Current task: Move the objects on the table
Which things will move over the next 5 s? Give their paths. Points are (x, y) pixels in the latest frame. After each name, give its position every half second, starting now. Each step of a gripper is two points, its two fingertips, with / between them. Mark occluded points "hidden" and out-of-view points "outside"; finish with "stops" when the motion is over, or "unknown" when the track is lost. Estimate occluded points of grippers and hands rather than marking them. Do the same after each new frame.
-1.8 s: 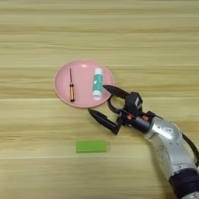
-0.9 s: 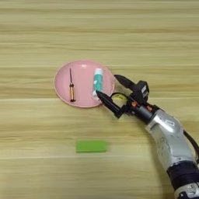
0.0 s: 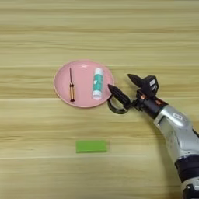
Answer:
black tape roll: (119, 103) (119, 103) (119, 103) (119, 103) (119, 103) (120, 102) (121, 100) (123, 98) (127, 95) (131, 93) (134, 89)
black robot gripper: (108, 84)/(127, 75) (108, 93)/(126, 82) (108, 103)/(125, 88) (108, 107)/(124, 91) (108, 110)/(124, 92) (109, 108)/(123, 92) (110, 105)/(123, 91) (112, 102)/(125, 88) (116, 98)/(129, 86) (120, 95)/(133, 84) (123, 91)/(137, 80)

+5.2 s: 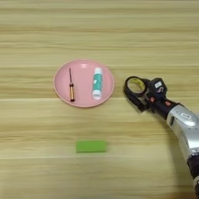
black tape roll: (136, 87) (136, 81) (136, 76) (136, 70) (135, 68) (131, 72) (124, 80) (116, 95) (110, 107) (108, 115) (107, 119)
black robot gripper: (124, 89)/(138, 78) (124, 83)/(139, 72) (124, 78)/(140, 67) (124, 72)/(139, 60) (122, 71)/(138, 57) (118, 77)/(133, 60) (112, 88)/(125, 67) (106, 104)/(116, 80) (101, 118)/(110, 92) (99, 127)/(107, 101) (99, 131)/(106, 105)

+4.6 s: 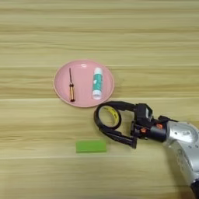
black tape roll: (108, 117) (107, 120) (107, 123) (107, 125) (106, 125) (106, 124) (106, 121) (107, 118) (107, 116) stops
green rectangular block: (91, 146) (93, 151) (96, 155) (97, 157) stops
black robot gripper: (99, 129)/(106, 102) (99, 132)/(106, 106) (99, 134)/(105, 109) (99, 136)/(105, 111) (99, 136)/(105, 109) (99, 136)/(106, 105) (100, 131)/(109, 102) (101, 126)/(111, 98) (103, 117)/(115, 90) (106, 100)/(121, 77) (110, 84)/(128, 64)

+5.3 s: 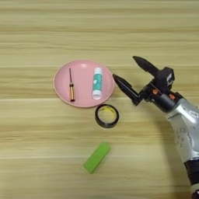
teal and white glue stick: (98, 84) (98, 84) (98, 84) (98, 84) (98, 84) (98, 84) (98, 84) (98, 84) (98, 83) (99, 82) (96, 79)
pink plate: (84, 84) (84, 84) (84, 84) (84, 84) (84, 84) (84, 84) (84, 84) (84, 84) (85, 83) (87, 83) (88, 81)
small orange-handled screwdriver: (72, 87) (72, 87) (72, 87) (72, 87) (72, 87) (72, 87) (72, 87) (72, 87) (72, 86) (74, 85) (75, 84)
black robot gripper: (113, 74)/(133, 57) (106, 76)/(126, 57) (100, 77)/(119, 58) (93, 80)/(113, 61) (90, 83)/(109, 66) (88, 86)/(108, 69) (86, 89)/(105, 72) (86, 91)/(105, 75) (85, 92)/(104, 76) (86, 91)/(104, 77) (90, 89)/(102, 79)

